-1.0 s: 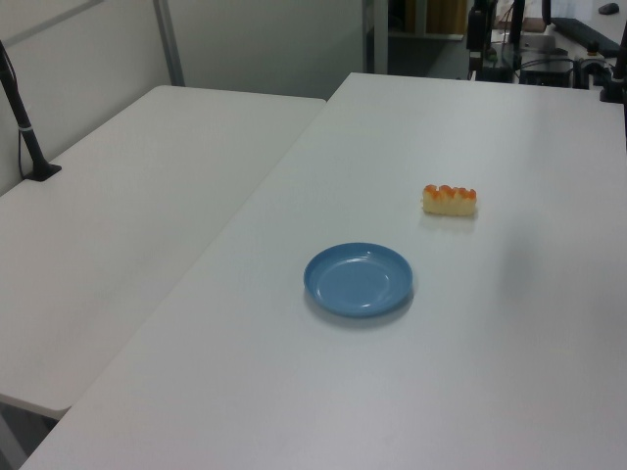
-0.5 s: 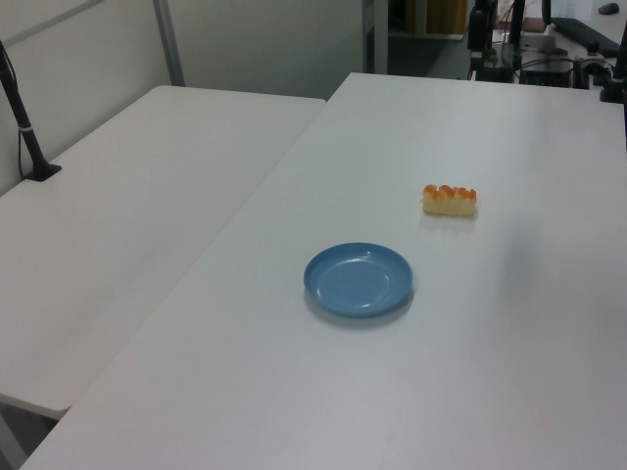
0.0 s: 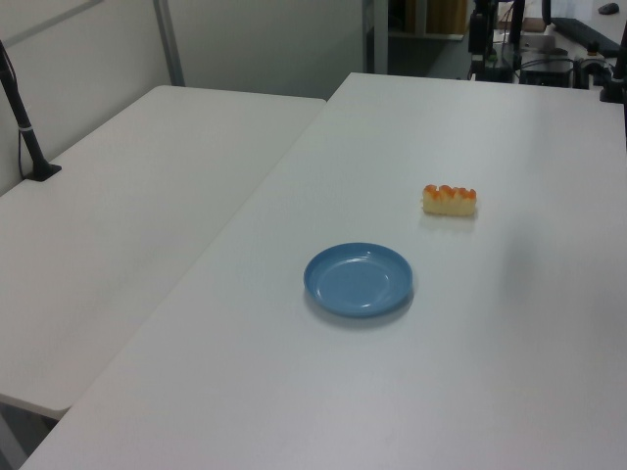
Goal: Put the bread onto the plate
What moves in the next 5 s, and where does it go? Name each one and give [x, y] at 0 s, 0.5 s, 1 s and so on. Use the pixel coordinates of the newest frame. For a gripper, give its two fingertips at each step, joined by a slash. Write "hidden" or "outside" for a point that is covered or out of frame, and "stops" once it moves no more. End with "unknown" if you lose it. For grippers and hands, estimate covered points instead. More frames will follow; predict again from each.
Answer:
bread roll with orange top: [450, 200] [450, 200] [450, 200] [450, 201] [435, 195] [396, 200] [368, 241] [356, 262] [354, 270] stops
gripper: [487, 53]/[479, 73] [482, 95]/[473, 115] [467, 164]/[459, 185] [455, 194]/[448, 213] [439, 198]/[437, 203] [397, 200]/[394, 205] [373, 246]/[368, 251] [362, 259]/[351, 272] [362, 247]/[340, 271] [386, 159]/[365, 181] [468, 70]/[458, 91]

